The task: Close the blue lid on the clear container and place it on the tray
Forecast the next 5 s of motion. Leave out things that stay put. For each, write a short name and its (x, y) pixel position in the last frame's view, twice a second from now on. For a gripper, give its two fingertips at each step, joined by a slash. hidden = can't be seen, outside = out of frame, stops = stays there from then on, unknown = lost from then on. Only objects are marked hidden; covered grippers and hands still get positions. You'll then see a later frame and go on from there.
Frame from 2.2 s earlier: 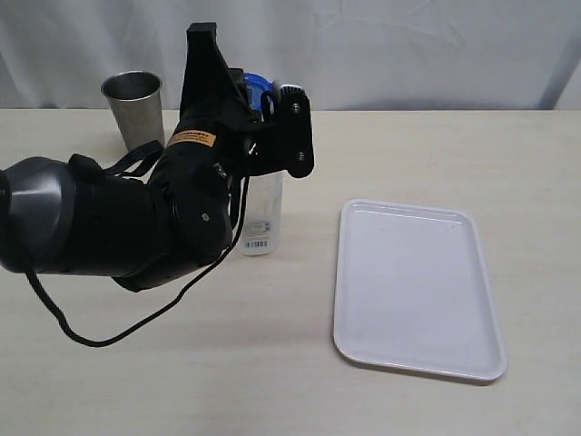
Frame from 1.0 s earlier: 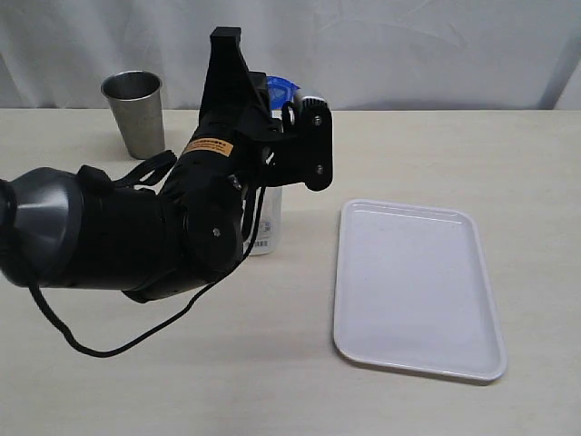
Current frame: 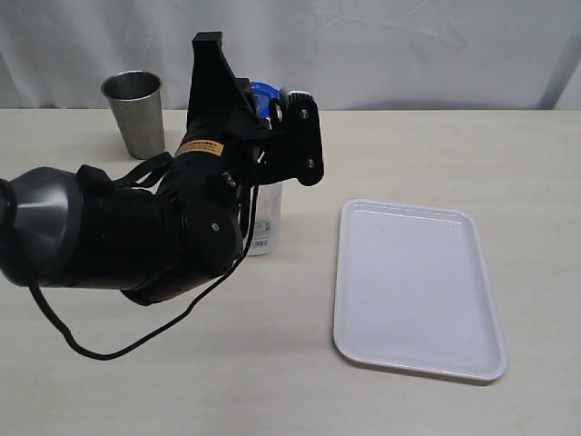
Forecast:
blue lid: (247, 103) (259, 104) (258, 109) (255, 125) (255, 143) (253, 152) (229, 145) (220, 139) hidden (218, 73) (226, 81)
robot's left gripper: (242, 80)/(243, 88) (250, 82)/(252, 91) (254, 86)/(256, 94) (245, 118)/(246, 126) (256, 135)/(257, 144) (252, 135)/(253, 144) (238, 126)/(240, 134) (232, 120)/(234, 128) (214, 115)/(217, 123) (211, 50)/(214, 59) (243, 65)/(245, 73)

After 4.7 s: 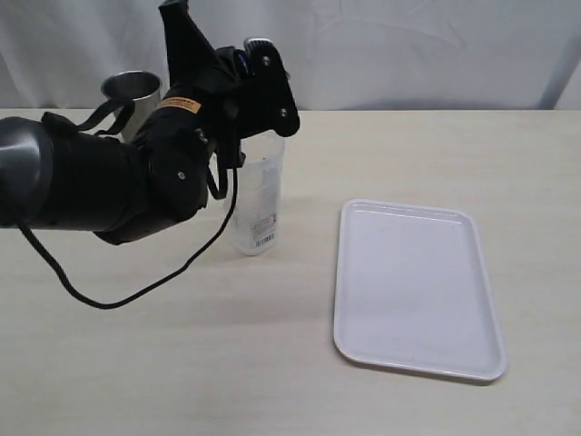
blue lid: (218, 73) (231, 86) (243, 94) (252, 98) (253, 107) (252, 116) (253, 121) (249, 122) (254, 106) (267, 102) (259, 102)
robot's left gripper: (228, 49)/(231, 57) (241, 63)/(243, 72) (249, 71)/(250, 80) (245, 76)/(247, 85) (243, 93)/(245, 101) (238, 99)/(240, 107) (249, 109)/(251, 117) (238, 111)/(240, 119) (240, 86)/(242, 94) (247, 83)/(248, 91) (236, 87)/(238, 95)

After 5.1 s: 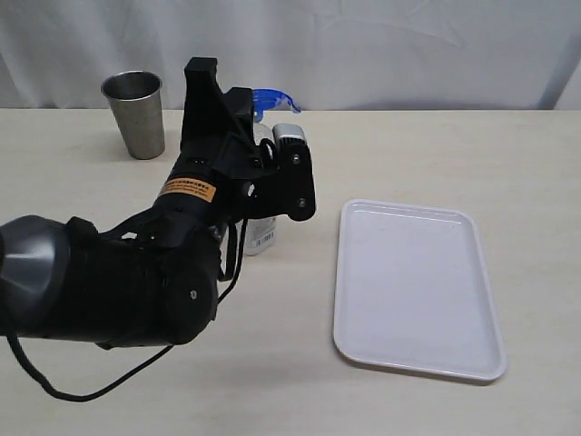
blue lid: (256, 103) (253, 111) (251, 124) (248, 131) (248, 137) stops
robot's left gripper: (242, 89)/(243, 97) (243, 98)/(245, 106) (245, 126)/(246, 133) (246, 148)/(247, 156) (249, 161)/(250, 168) (245, 159)/(246, 167) (245, 158)/(247, 170) (229, 139)/(239, 190) (222, 150)/(239, 200) (253, 164)/(275, 200) (214, 71)/(246, 90)

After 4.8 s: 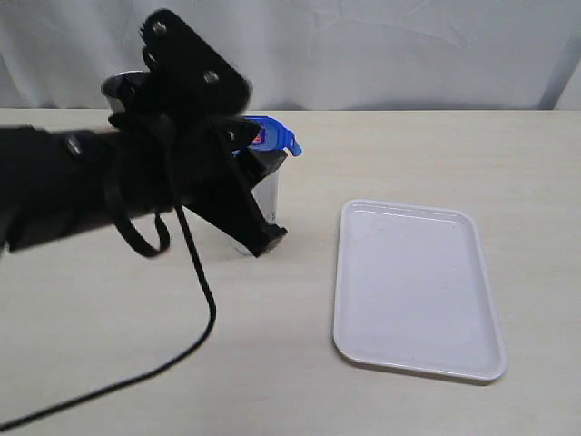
robot's left gripper: (251, 124)/(284, 157) (160, 4)/(165, 6) (172, 33)/(174, 34) (181, 91)/(182, 92) (203, 90)/(204, 91) (202, 100)/(204, 101) (204, 100)/(205, 102) (209, 100)/(210, 101) (215, 108)/(216, 109) stops
robot's right gripper: outside outside outside outside outside (363, 160)/(367, 159) (276, 148)/(280, 148) (284, 158)/(287, 157) (288, 171)/(291, 170) (286, 170)/(289, 170) (280, 166)/(283, 166)

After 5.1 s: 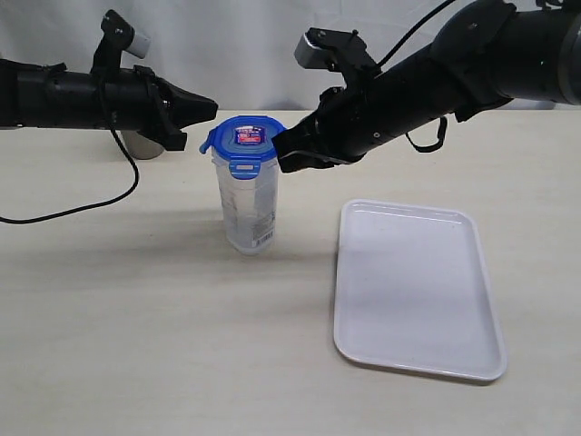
robot's right gripper: (280, 166)/(283, 165) (278, 165)/(281, 164) (275, 172)/(278, 171) (282, 195)/(285, 194) (296, 125)/(299, 125) (295, 136)/(298, 136) (285, 140)/(288, 140) (286, 143)/(289, 143) (287, 131)/(290, 130) (259, 199)/(261, 198) (273, 180)/(276, 179)

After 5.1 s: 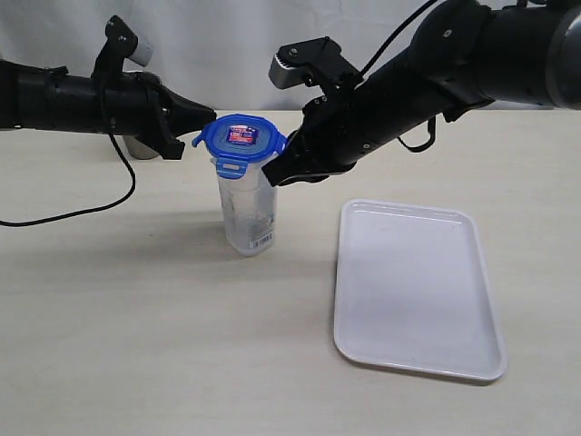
robot's left gripper: (214, 116)/(215, 117) (214, 116)/(215, 117) (214, 118)/(215, 120) (213, 122)/(214, 123) (199, 115)/(201, 116) (169, 98)/(171, 99) (203, 118)/(205, 120) (208, 123)/(209, 124) (212, 130)/(213, 132) (212, 134)/(213, 136) (214, 136)/(215, 137)
robot's right gripper: (274, 178)/(277, 177) (282, 172)/(284, 171) (290, 168)/(293, 166) (290, 161)/(293, 159) (290, 161)/(293, 159) (291, 156)/(294, 154) (288, 179)/(291, 177) (276, 165)/(279, 164) (276, 164)/(279, 163) (288, 165)/(291, 163) (290, 161)/(293, 159)

